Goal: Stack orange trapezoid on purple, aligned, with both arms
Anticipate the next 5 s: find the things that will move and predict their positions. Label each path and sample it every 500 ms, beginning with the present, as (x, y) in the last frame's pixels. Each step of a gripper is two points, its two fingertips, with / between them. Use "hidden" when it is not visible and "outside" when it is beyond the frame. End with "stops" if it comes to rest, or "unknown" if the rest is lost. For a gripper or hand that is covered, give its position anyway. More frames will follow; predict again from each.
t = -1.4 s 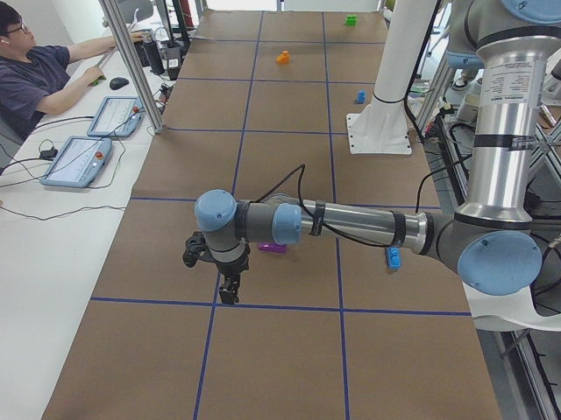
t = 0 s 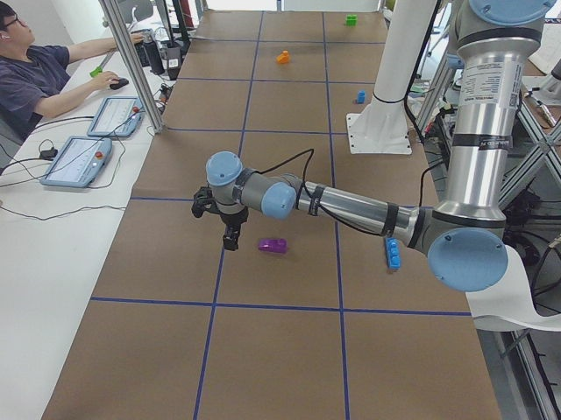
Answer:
purple trapezoid block: (273, 246) (273, 246) (273, 246) (272, 246) (269, 235) (261, 192) (252, 150) (248, 125) (252, 128) stops
robot's left gripper: (235, 248)/(244, 223) (260, 254)/(264, 231) (274, 256)/(277, 234) (280, 257)/(283, 237) (281, 247)/(282, 239) (267, 204)/(269, 196) (255, 144)/(258, 138) (255, 126)/(258, 122) (258, 132)/(261, 127) (262, 134)/(265, 130) (263, 135)/(266, 130)

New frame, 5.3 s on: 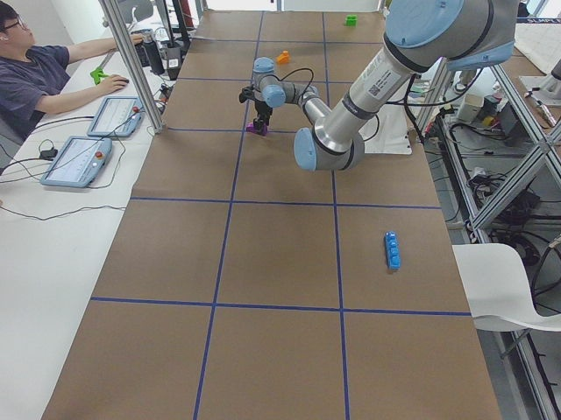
orange trapezoid block: (283, 58) (283, 58) (283, 58) (283, 58) (283, 58) (283, 58) (283, 58) (277, 66) (268, 78) (260, 90) (258, 98)
robot's left gripper: (260, 134)/(266, 126) (249, 131)/(257, 119) (236, 120)/(244, 106) (233, 123)/(243, 110) (231, 124)/(241, 111) (231, 125)/(241, 112) (231, 125)/(241, 112) (224, 133)/(235, 120) (207, 163)/(222, 149) (197, 185)/(215, 171) (197, 194)/(215, 179)
robot's right gripper: (272, 5)/(274, 1) (272, 6)/(274, 2) (278, 20)/(278, 14) (286, 42)/(284, 35) (287, 56)/(284, 49) (286, 63)/(283, 56) (287, 63)/(286, 60) (279, 62)/(278, 59) (263, 68)/(264, 65) (259, 93)/(263, 90) (257, 111)/(262, 107)

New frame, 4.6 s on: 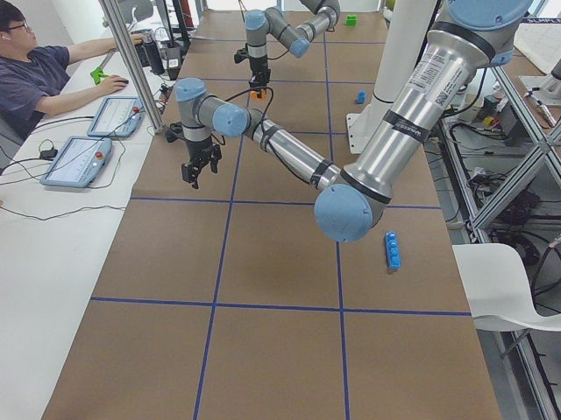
orange trapezoid block: (258, 93) (258, 99) (258, 106) (258, 112) (258, 115) (258, 118) stops
robot's left gripper: (196, 188)/(214, 174) (197, 195)/(215, 180) (198, 198)/(216, 183) (199, 201)/(217, 186) (199, 202)/(217, 187) (200, 201)/(217, 186) (200, 201)/(217, 186) (200, 201)/(217, 186) (200, 201)/(217, 186) (192, 213)/(212, 197) (187, 257)/(208, 236)
robot's right gripper: (258, 98)/(262, 95) (257, 113)/(261, 109) (258, 119)/(262, 115) (259, 121)/(262, 117) (258, 123)/(261, 119) (260, 125)/(263, 121) (259, 127)/(263, 123) (258, 128)/(262, 124) (254, 126)/(263, 116) (251, 92)/(259, 83) (253, 55)/(256, 46)

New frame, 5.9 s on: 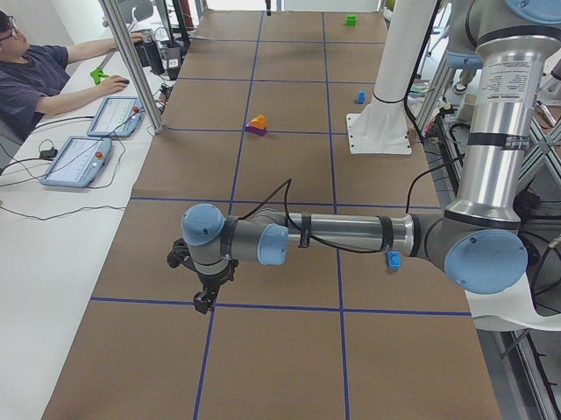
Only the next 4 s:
robot's right gripper: (269, 18)/(268, 11) (276, 12)/(276, 6) stops

